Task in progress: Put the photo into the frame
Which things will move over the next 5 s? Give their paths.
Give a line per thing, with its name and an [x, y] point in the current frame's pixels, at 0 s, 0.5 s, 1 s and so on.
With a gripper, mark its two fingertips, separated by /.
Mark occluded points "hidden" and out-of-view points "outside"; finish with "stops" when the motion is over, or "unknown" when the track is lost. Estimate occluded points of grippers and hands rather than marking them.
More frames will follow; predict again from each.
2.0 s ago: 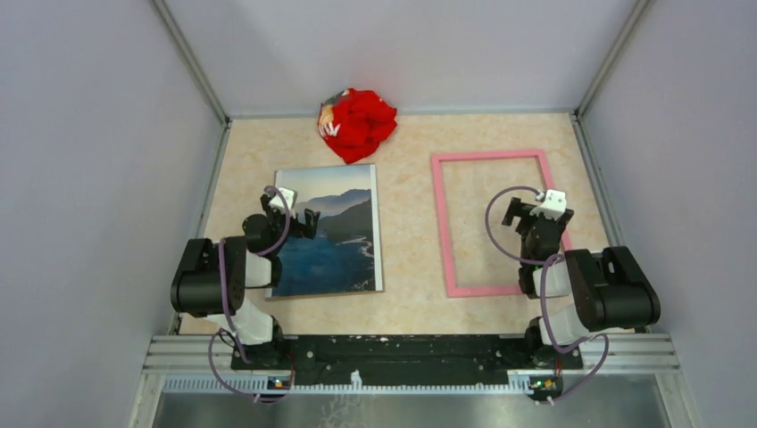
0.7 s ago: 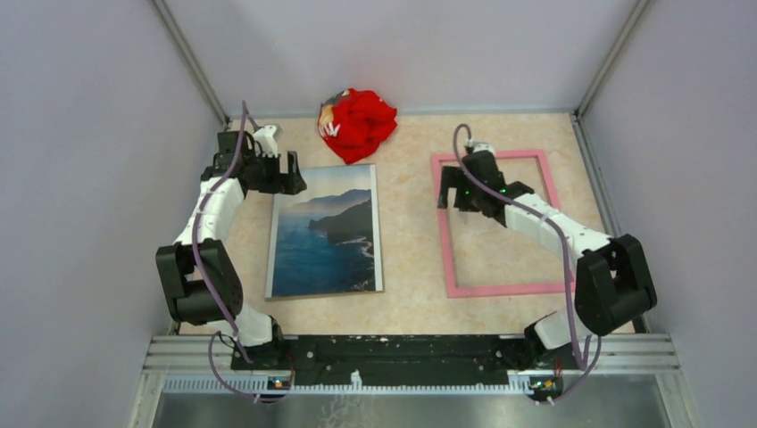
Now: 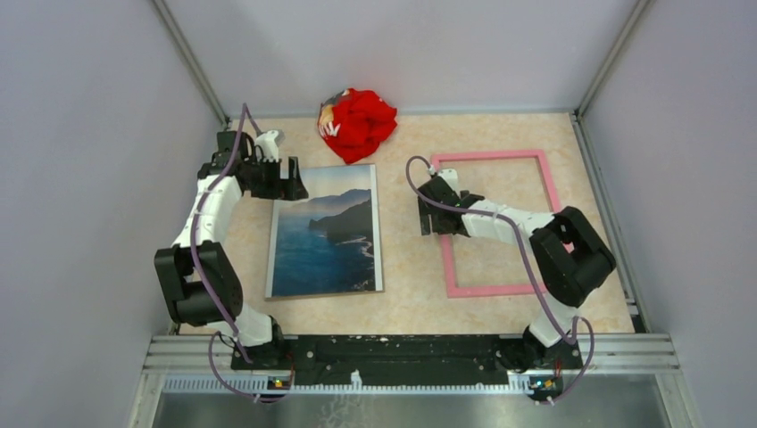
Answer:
pink wooden picture frame: [500, 220] [492, 220] [454, 211] [413, 190] [392, 187] [386, 186] [413, 185] [444, 186] [462, 190] [458, 189] [441, 188]
robot's left gripper: [280, 193]/[307, 195] [284, 195]/[309, 198] [294, 200]/[315, 204] [302, 195]/[322, 200] [316, 191]/[336, 199] [333, 156]/[358, 168] [355, 139]/[381, 150] [356, 160]/[382, 172] [356, 175]/[380, 187] stops
robot's right gripper: [431, 227]/[458, 223] [431, 226]/[440, 226] [399, 216]/[405, 215] [362, 179]/[368, 180] [361, 161]/[364, 164] [369, 154]/[371, 158] [407, 140]/[413, 157] [438, 146]/[449, 157] [452, 161]/[457, 166] [435, 156]/[437, 162] [421, 140]/[421, 146]

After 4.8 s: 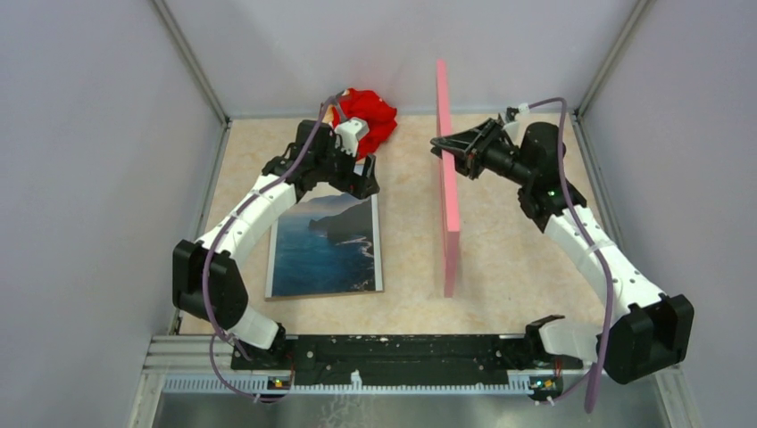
pink wooden picture frame: [448, 186] [427, 193] [411, 199] [434, 204] [432, 216] [434, 222] [446, 220] [452, 223] [452, 223] [452, 223] [461, 226]
robot's left gripper: [354, 176]/[378, 189] [349, 176]/[375, 189] [348, 175]/[374, 189] [349, 175]/[374, 189] [347, 178]/[373, 193] [345, 182]/[370, 198] [344, 189]/[368, 204] [343, 193]/[367, 210] [316, 192]/[341, 204] [286, 198]/[313, 207] [276, 201]/[304, 210]
robot's right gripper: [432, 141]/[432, 147] [394, 147]/[393, 152] [410, 162]/[408, 167] [446, 167]/[451, 189] [459, 201]/[471, 210] [483, 222]/[489, 225] [505, 230]/[511, 230] [508, 232]/[529, 229] [435, 192]/[463, 191] [383, 226]/[405, 224] [399, 234]/[411, 233]

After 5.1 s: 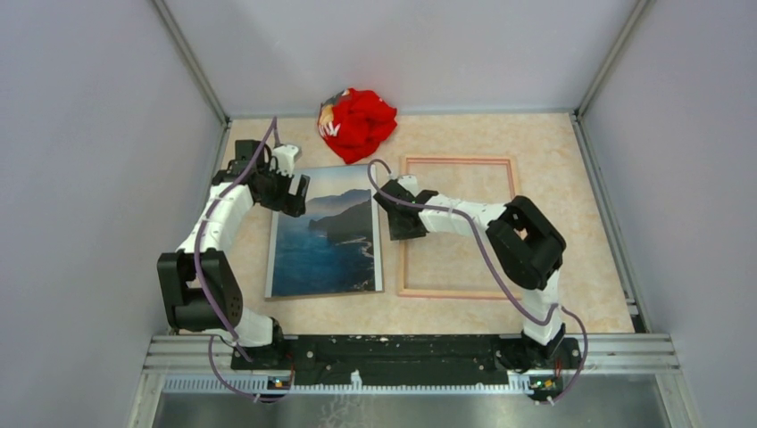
robot's left gripper: [275, 201]/[303, 211] [273, 204]/[300, 215] [248, 200]/[275, 209] [229, 220]/[251, 227] [237, 224]/[258, 230] [243, 225]/[265, 230] [247, 225]/[269, 231] [247, 225]/[269, 231] [247, 225]/[269, 231] [251, 226]/[272, 232] [247, 207]/[277, 215]
robot's right gripper: [400, 235]/[413, 233] [383, 196]/[418, 190] [363, 209]/[394, 205] [359, 230]/[387, 228] [350, 231]/[376, 233] [348, 234]/[374, 237] [351, 241]/[377, 242] [347, 239]/[374, 237] [333, 222]/[355, 228] [332, 222]/[345, 227] [350, 215]/[350, 215]

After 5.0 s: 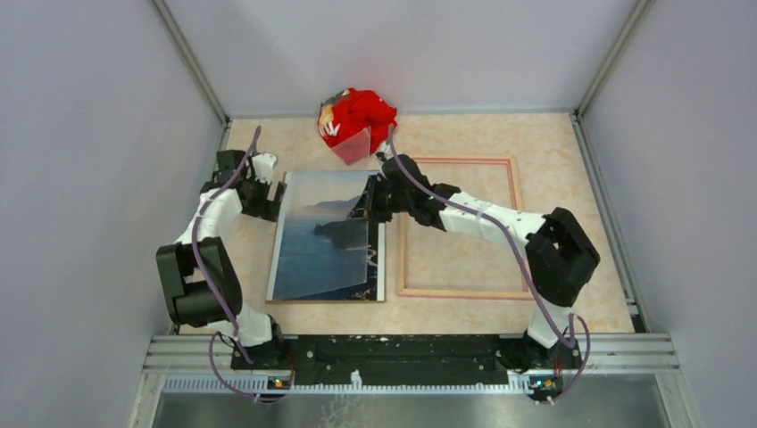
pink wooden picture frame: [462, 226] [462, 226] [462, 226] [462, 226] [462, 226] [462, 226] [451, 227] [442, 230] [440, 231] stops
coastal landscape photo: [330, 234] [330, 234] [330, 234] [327, 234] [306, 234] [295, 234] stops
clear plastic sheet: [323, 219] [448, 200] [472, 215] [472, 216] [469, 214] [468, 213] [467, 213] [453, 209] [430, 201] [420, 203] [428, 214]
robot's left gripper: [247, 207]/[277, 216] [311, 195]/[336, 213] [372, 205]/[392, 227] [362, 202]/[382, 225] [346, 200]/[367, 222] [387, 209]/[409, 225] [387, 218]/[400, 227] [363, 219]/[387, 234] [332, 183]/[358, 195] [326, 199]/[352, 212] [326, 204]/[352, 217]
robot's right gripper: [350, 215]/[350, 215] [457, 186]/[457, 186] [508, 216]/[509, 216] [507, 218]/[507, 218] [500, 213]/[500, 214] [502, 214]/[502, 214] [502, 214]/[502, 214] [487, 209]/[487, 210] [461, 191]/[461, 191] [447, 184]/[447, 184] [455, 202]/[455, 203]

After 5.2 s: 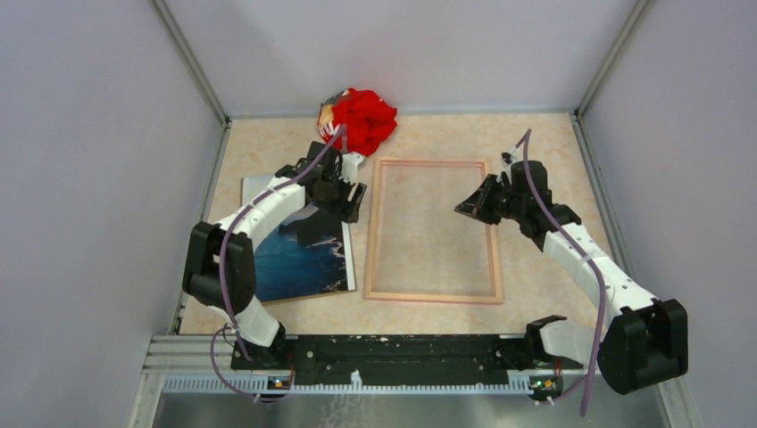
robot's left gripper: [338, 210]/[357, 220] [360, 233]/[362, 234] stops
robot's right gripper: [458, 208]/[458, 208] [458, 209]/[458, 209] [453, 203]/[453, 203] [448, 199]/[448, 200] [445, 199]/[445, 199] [443, 198]/[443, 198] [446, 203]/[447, 204] [451, 208]/[452, 209] [458, 218]/[458, 219] [464, 227]/[464, 227] [459, 221]/[459, 221]

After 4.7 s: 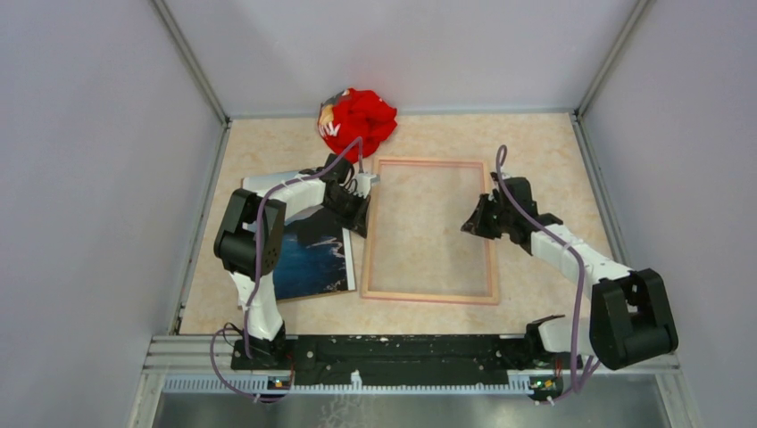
clear plastic sheet: [431, 228] [429, 222] [427, 221] [425, 220] [420, 216] [419, 216] [421, 220] [426, 227] stops
robot's right gripper: [463, 228]/[464, 228] [453, 212]/[453, 212] [449, 211]/[450, 212] [446, 209]/[446, 209] [434, 203]/[434, 203] [430, 199]/[431, 199] [436, 205]/[437, 206] [430, 214]/[450, 222] [436, 225]/[464, 233] [440, 228]/[468, 236] [445, 229]/[475, 235]

